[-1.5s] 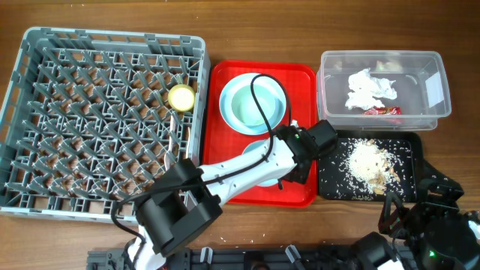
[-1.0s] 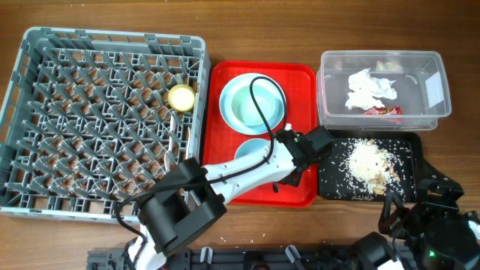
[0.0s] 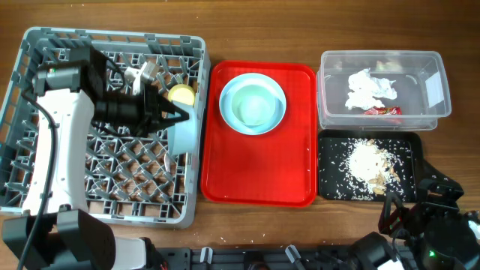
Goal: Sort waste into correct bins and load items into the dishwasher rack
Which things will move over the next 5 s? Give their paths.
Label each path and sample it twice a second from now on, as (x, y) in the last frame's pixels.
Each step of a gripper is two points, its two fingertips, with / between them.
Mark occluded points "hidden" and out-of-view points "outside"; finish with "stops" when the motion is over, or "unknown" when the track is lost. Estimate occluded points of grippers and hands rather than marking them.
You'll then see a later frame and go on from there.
light blue bowl: (183, 129) (171, 135) (160, 141) (160, 136) (161, 132) (154, 135) (145, 138) (145, 137) (145, 134) (143, 142) hidden
robot's left gripper: (187, 118)/(187, 118) (170, 128)/(170, 128) (152, 125)/(152, 125) (163, 126)/(163, 126) (148, 125)/(147, 121) (144, 149)/(144, 138) (130, 158)/(136, 149) (100, 147)/(101, 147) (122, 158)/(128, 150) (140, 146)/(144, 137) (176, 126)/(183, 122)

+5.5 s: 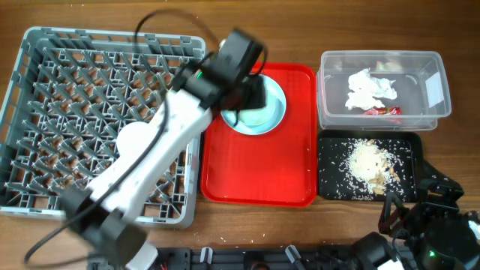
robot's left gripper: (247, 101)/(257, 100) (259, 113)/(271, 113) (267, 114)/(279, 115) (264, 112)/(276, 113) (276, 106)/(285, 107) (275, 111)/(285, 114) (269, 119)/(279, 122) (264, 118)/(272, 121) (263, 120)/(269, 122) stops

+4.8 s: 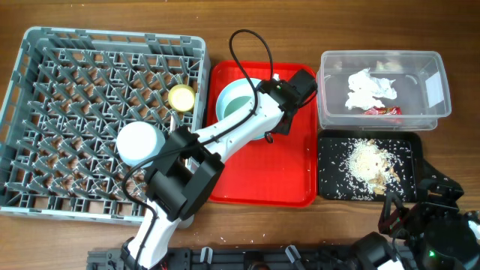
pale green bowl: (247, 112) (241, 96) (223, 81) (162, 74) (148, 91) (145, 102) stops
robot's left gripper: (266, 121)/(266, 121) (267, 119)/(267, 119) (232, 49)/(232, 49) (157, 57)/(157, 57) (133, 83)/(131, 59) (69, 94)/(78, 58) (136, 76)/(136, 76) (145, 109)/(145, 109) (140, 91)/(140, 91) (138, 112)/(138, 112) (136, 106)/(136, 106)

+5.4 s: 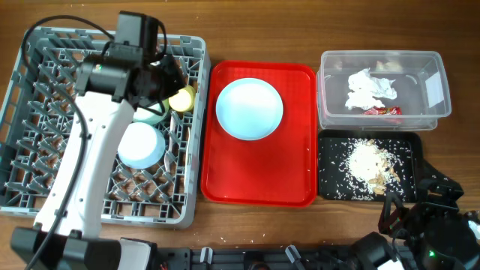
light blue plate: (249, 109) (249, 109) (246, 114) (214, 119) (139, 107) (101, 98) (94, 93) (102, 85) hidden hidden hidden
robot's left gripper: (173, 84)/(174, 84) (269, 109)/(282, 110) (278, 122)/(279, 123) (290, 98)/(290, 98) (129, 86)/(129, 86) (110, 74)/(110, 74) (102, 58)/(105, 56) (95, 70)/(115, 53) (145, 85)/(178, 82) (183, 86)/(216, 93) (183, 86)/(216, 93)

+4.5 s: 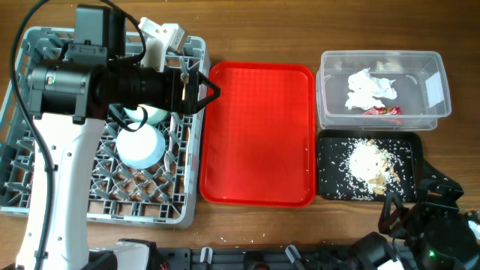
robot's left gripper: (183, 86)/(216, 93) (183, 86)/(216, 93) (182, 86)/(216, 93) (182, 85)/(216, 93) (182, 86)/(216, 93) (182, 86)/(216, 93) (183, 86)/(216, 94) (183, 86)/(216, 94) (183, 86)/(216, 94) (183, 86)/(216, 94) (124, 199)/(174, 247)
robot's right gripper: (418, 160)/(391, 192) (418, 160)/(391, 192) (418, 161)/(392, 194) outside/(431, 153) (455, 134)/(402, 139) (408, 127)/(365, 133) (361, 131)/(367, 142) (335, 141)/(376, 136) stops

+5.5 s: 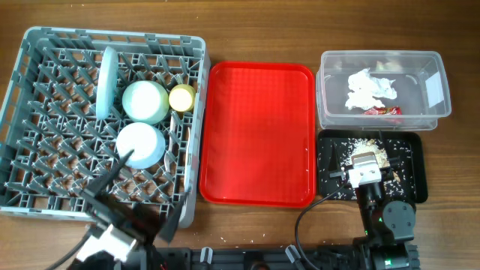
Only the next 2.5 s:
robot's left gripper: (130, 149)/(183, 184) (104, 133)/(143, 132) (110, 148)/(146, 138) (118, 145)/(156, 140) (123, 143)/(163, 143) (123, 143)/(163, 143)

